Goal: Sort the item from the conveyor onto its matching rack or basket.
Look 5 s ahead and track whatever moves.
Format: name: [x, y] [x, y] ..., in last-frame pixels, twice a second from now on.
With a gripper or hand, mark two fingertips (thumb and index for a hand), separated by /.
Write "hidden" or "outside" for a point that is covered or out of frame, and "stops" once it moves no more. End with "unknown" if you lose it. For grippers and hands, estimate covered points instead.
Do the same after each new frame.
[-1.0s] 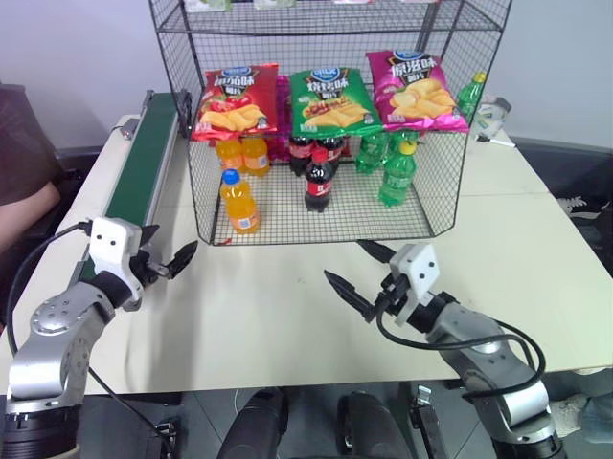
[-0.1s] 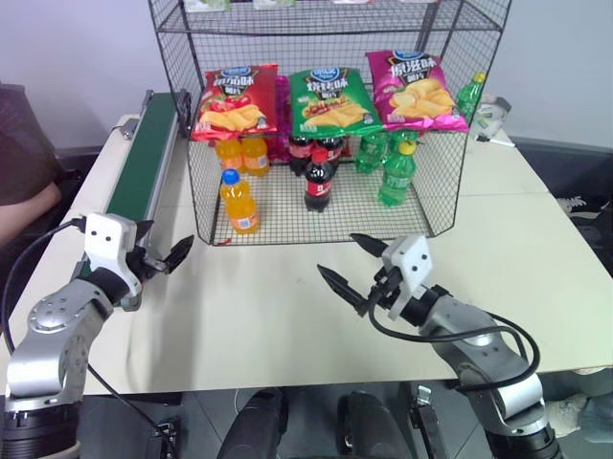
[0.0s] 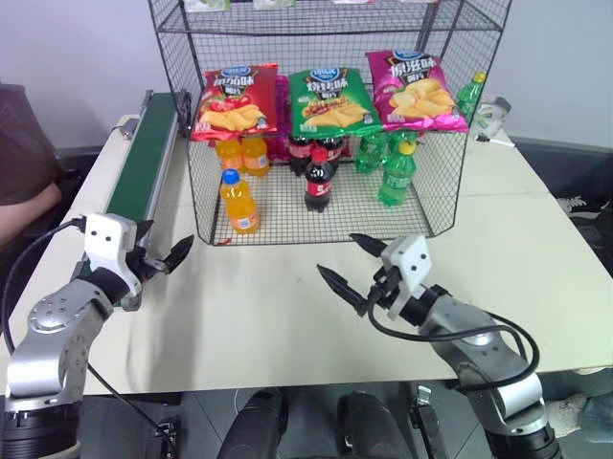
orange soda bottle: [239, 204] [239, 204] [239, 204] [199, 191] [92, 113] [122, 88] [131, 101] [128, 119] [117, 143] [107, 167] [91, 196]
left gripper: [154, 220]/[193, 235] [154, 219]/[194, 233] [146, 220]/[187, 231] [151, 218]/[191, 231] [147, 217]/[188, 226] [105, 220]/[153, 221] [102, 222]/[149, 220] [94, 223]/[142, 220] [78, 220]/[128, 216] [63, 217]/[115, 213] [56, 213]/[109, 208]
right gripper: [316, 264]/[349, 234] [314, 260]/[347, 229] [313, 257]/[347, 227] [325, 256]/[359, 227] [331, 256]/[367, 228] [328, 257]/[363, 227] [333, 253]/[367, 223] [333, 254]/[368, 224] [331, 257]/[365, 226] [328, 259]/[362, 228] [321, 259]/[354, 228]
human hand: outside outside [225, 173]/[246, 177] [175, 159]/[195, 162] [56, 73]/[84, 70] [87, 63]/[106, 58] [54, 70]/[75, 59] [5, 98]/[24, 86] outside outside outside

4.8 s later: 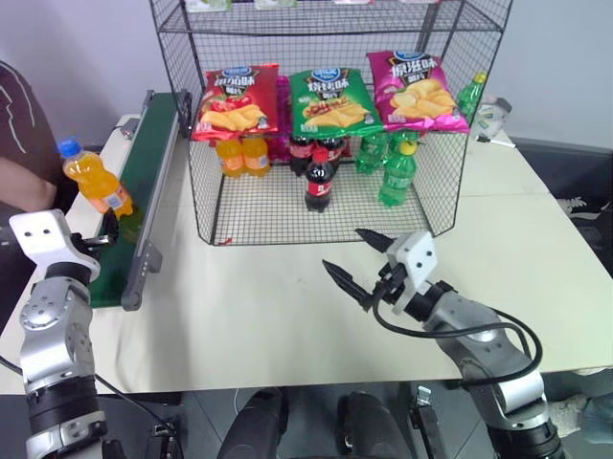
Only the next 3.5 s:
orange soda bottle: [98, 183] [81, 217] [80, 224] [155, 214] [229, 205] [245, 199] stops
left gripper: [57, 214]/[110, 209] [55, 211]/[107, 206] [54, 210]/[95, 203] [133, 202]/[168, 198] [212, 194]/[242, 192] [231, 190]/[259, 187] [225, 183]/[260, 180] [219, 181]/[260, 178]
right gripper: [322, 259]/[354, 229] [319, 258]/[352, 228] [319, 257]/[351, 227] [319, 255]/[352, 225] [319, 254]/[352, 224] [319, 251]/[355, 221] [317, 247]/[352, 219] [312, 245]/[349, 215]

